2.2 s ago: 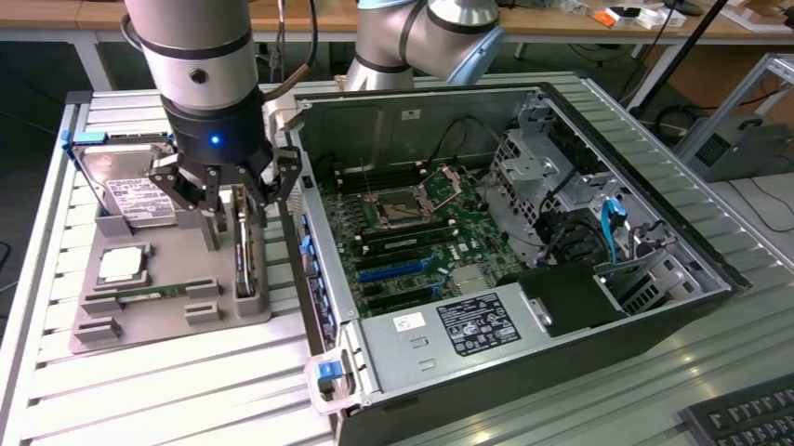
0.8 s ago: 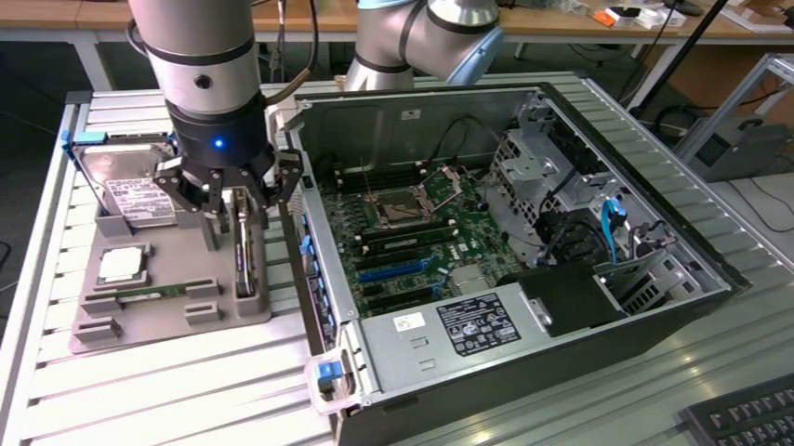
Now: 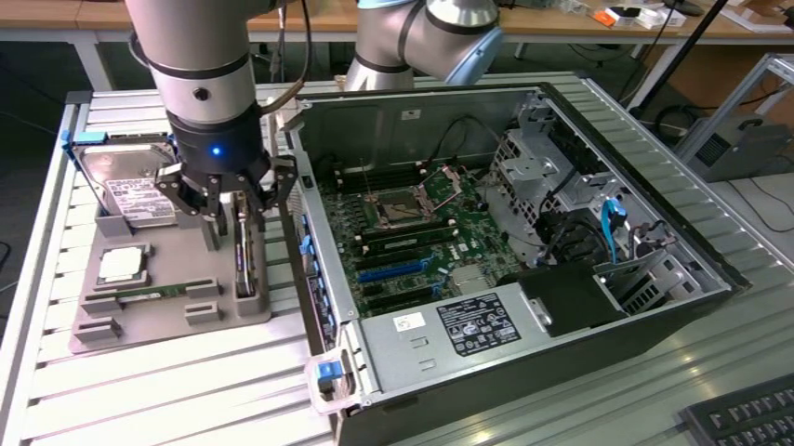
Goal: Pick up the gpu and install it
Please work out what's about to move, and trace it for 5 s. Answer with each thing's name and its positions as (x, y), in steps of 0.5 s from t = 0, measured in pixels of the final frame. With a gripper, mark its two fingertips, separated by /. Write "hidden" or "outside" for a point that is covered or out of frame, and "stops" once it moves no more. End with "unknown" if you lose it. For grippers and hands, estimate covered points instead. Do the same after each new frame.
black two-finger gripper: (222, 235)/(262, 232) (222, 238)/(261, 234) (222, 240)/(261, 236) (221, 242)/(260, 238) (221, 244)/(260, 241) (221, 246)/(259, 242) (221, 247)/(259, 243) (228, 247)/(254, 244) stops

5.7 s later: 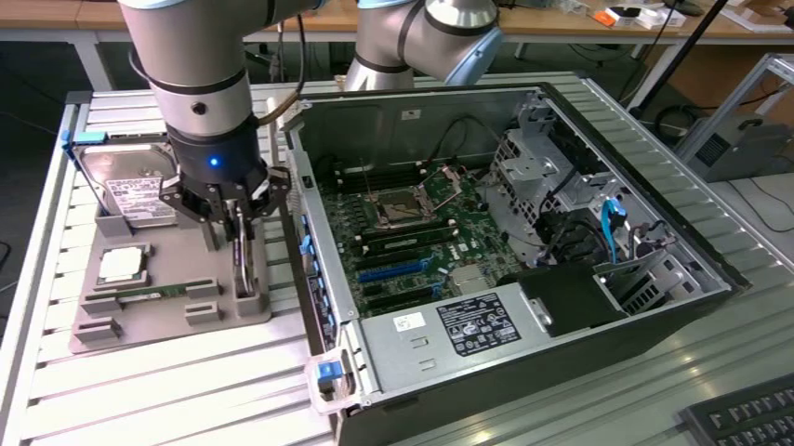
graphics card: (242, 237) (241, 234) (240, 230) (239, 228) (239, 226) (239, 224) (238, 223) (238, 221) stops
black two-finger gripper: (231, 240)/(251, 238) (229, 237)/(250, 235) (228, 234)/(249, 232) (227, 231)/(248, 229) (227, 230)/(248, 227) (226, 228)/(247, 225) (226, 226)/(247, 224) (225, 224)/(246, 222) (225, 222)/(246, 219) stops

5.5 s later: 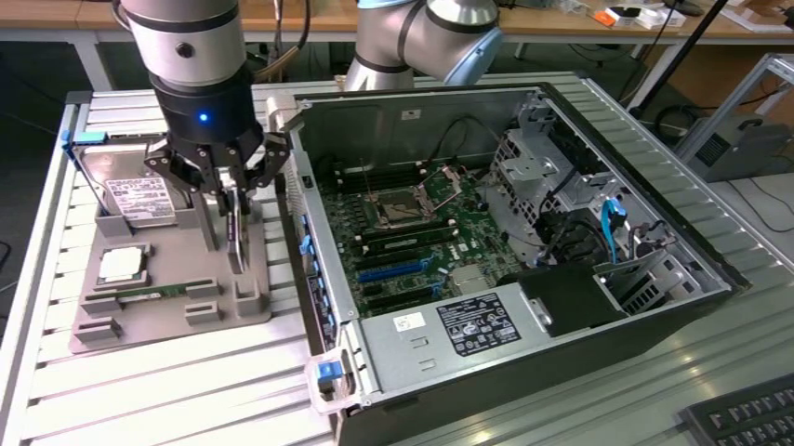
graphics card: (236, 213) (235, 211) (235, 208) (234, 206) (234, 203) (234, 200) (233, 198) (232, 196) (231, 193) stops
black two-finger gripper: (223, 216)/(246, 213) (222, 213)/(245, 211) (221, 211)/(245, 208) (221, 208)/(244, 206) (220, 206)/(244, 203) (220, 203)/(244, 200) (219, 200)/(243, 198) (219, 198)/(242, 195) (218, 195)/(241, 192) stops

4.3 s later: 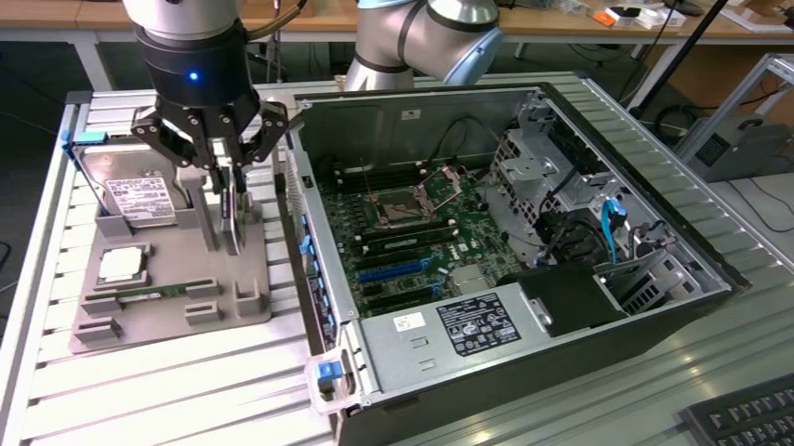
graphics card: (231, 192) (230, 189) (230, 186) (229, 183) (228, 179) (228, 174) (227, 169) (226, 164) (225, 160) (224, 156) (223, 153)
black two-finger gripper: (217, 193)/(241, 191) (216, 190)/(240, 188) (215, 187)/(240, 185) (214, 184)/(239, 181) (214, 180)/(238, 178) (213, 176)/(238, 173) (212, 171)/(237, 169) (210, 166)/(236, 164) (209, 161)/(236, 158) (208, 156)/(235, 154) (206, 151)/(234, 149)

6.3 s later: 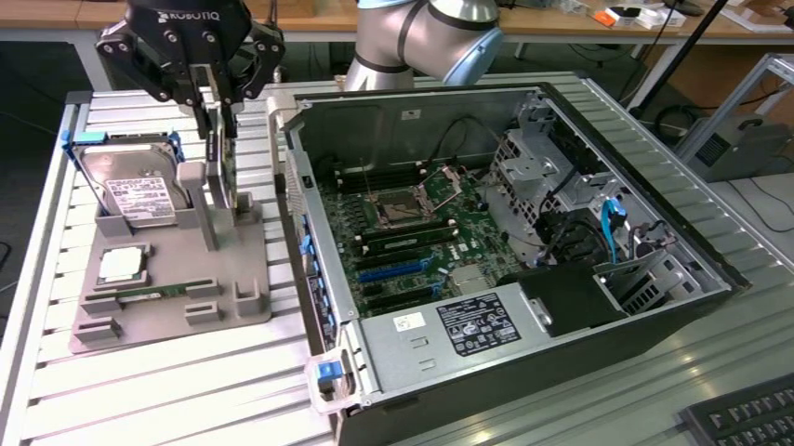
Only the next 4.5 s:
graphics card: (221, 145) (220, 141) (218, 138) (217, 134) (216, 130) (216, 126) (215, 121) (214, 118) (212, 113) (211, 108)
black two-finger gripper: (203, 139)/(231, 136) (202, 134)/(230, 131) (201, 129)/(230, 126) (200, 124)/(229, 122) (198, 119)/(228, 117) (197, 115)/(227, 112) (196, 110)/(226, 108) (195, 107)/(225, 104) (194, 102)/(224, 99) (192, 95)/(223, 93)

